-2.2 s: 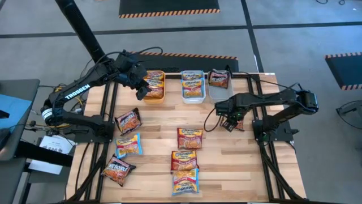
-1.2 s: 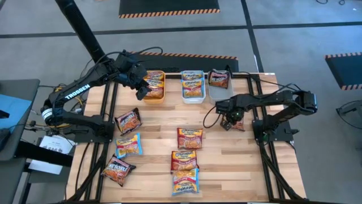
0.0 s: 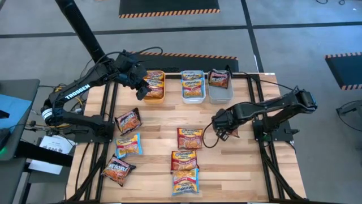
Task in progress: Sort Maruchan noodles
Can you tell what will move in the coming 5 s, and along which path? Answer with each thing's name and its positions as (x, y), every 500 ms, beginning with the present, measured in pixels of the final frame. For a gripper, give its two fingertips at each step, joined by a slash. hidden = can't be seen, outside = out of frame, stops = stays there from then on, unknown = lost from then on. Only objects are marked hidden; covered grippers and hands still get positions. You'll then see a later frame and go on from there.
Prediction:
black and orange noodle packet: (228, 127) hidden hidden hidden hidden (219, 89) stops
robot's left gripper: (149, 85)/(152, 90) (149, 85)/(152, 90) (149, 85)/(152, 90) (149, 85)/(152, 90) (149, 85)/(152, 90) (149, 84)/(151, 89) (149, 84)/(151, 89) (149, 84)/(151, 89) (147, 86)/(150, 91) (146, 90)/(149, 95) (142, 107)/(144, 111)
robot's right gripper: (229, 126)/(229, 125) (223, 106)/(223, 106) (221, 84)/(221, 84) (223, 78)/(223, 78) (221, 81)/(221, 81) (217, 85)/(217, 85) (218, 86)/(219, 84) (218, 88)/(222, 83) (213, 88)/(216, 83) (209, 94)/(212, 88) (206, 98)/(208, 92)

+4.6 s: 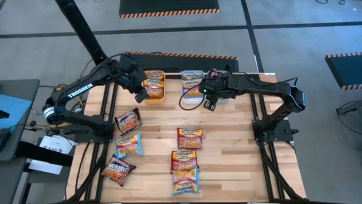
blue and yellow noodle packet: (128, 146) (128, 146) (128, 146) (128, 146) (128, 146) (128, 146) (128, 146) (129, 145) (131, 146) (136, 149) (145, 148)
robot's left gripper: (147, 93)/(150, 97) (141, 111)/(143, 115) (136, 128)/(138, 133) (129, 141)/(131, 147) (121, 150)/(122, 157) (124, 148)/(125, 155) (126, 144)/(127, 150) (127, 143)/(128, 149) (128, 147)/(129, 147) (135, 150)/(135, 150) (143, 148)/(143, 148)
robot's right gripper: (209, 95)/(212, 89) (206, 99)/(208, 93) (208, 100)/(211, 94) (208, 101)/(210, 95) (208, 101)/(210, 95) (207, 101)/(210, 95) (207, 101)/(210, 95) (207, 101)/(210, 95) (207, 101)/(210, 95) (206, 103)/(209, 97) (198, 117)/(199, 111)

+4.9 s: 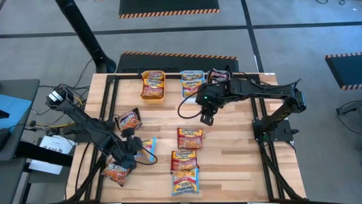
blue and yellow noodle packet: (143, 150) (152, 143) (160, 133) (166, 133) (166, 132) (165, 132) (165, 131) (165, 131) (165, 130) stops
robot's left gripper: (141, 149)/(141, 149) (150, 142)/(150, 142) (157, 134)/(157, 134) (163, 133)/(163, 133) (164, 132)/(164, 132) (163, 132)/(163, 132) (164, 128)/(164, 128) (164, 128)/(164, 128) (164, 128)/(164, 128) (164, 127)/(164, 127) (166, 125)/(166, 125)
robot's right gripper: (200, 114)/(202, 108) (193, 120)/(195, 114) (187, 122)/(188, 116) (186, 122)/(187, 116) (179, 124)/(182, 120) (177, 124)/(178, 118) (170, 130)/(170, 121) (167, 133)/(167, 123) (165, 133)/(164, 123) (164, 131)/(164, 125) (167, 128)/(167, 128)

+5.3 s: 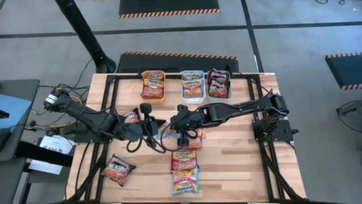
blue and yellow noodle packet: (169, 130) (177, 118) (185, 104) (191, 89) (192, 87) (191, 86) (192, 87) stops
robot's right gripper: (170, 128)/(170, 128) (180, 117)/(180, 117) (187, 103)/(187, 103) (192, 86)/(192, 85) (191, 84)/(191, 84) (191, 85)/(191, 85) (194, 87)/(194, 85) (196, 88)/(195, 86) (196, 88)/(195, 84) (195, 92)/(195, 89) (194, 96)/(194, 93)

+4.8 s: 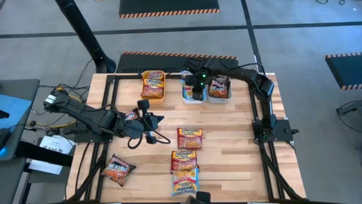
robot's left gripper: (164, 116)/(164, 116) (164, 116)/(164, 116) (164, 116)/(164, 116) (164, 116)/(164, 116) (164, 106)/(164, 106) (161, 88)/(161, 88) (161, 79)/(161, 79) stops
robot's right gripper: (194, 95)/(194, 92) (192, 96)/(192, 93) (191, 96)/(192, 94) (190, 85)/(191, 82) (194, 73)/(195, 70) (193, 74)/(195, 69) (196, 82)/(197, 76) (194, 89)/(195, 83) (194, 88)/(194, 86) (196, 84)/(196, 84) (193, 81)/(193, 81)

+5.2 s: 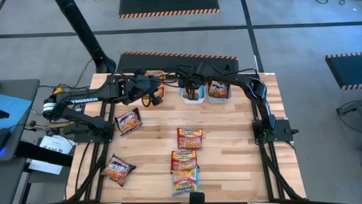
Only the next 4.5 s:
robot's right gripper: (193, 85)/(193, 84) (199, 86)/(199, 85) (197, 89)/(198, 86) (196, 94)/(197, 89) (197, 95)/(198, 90) (196, 98)/(197, 93) (191, 96)/(192, 93) (193, 98)/(194, 95) (192, 98)/(193, 95) (195, 98)/(195, 94)

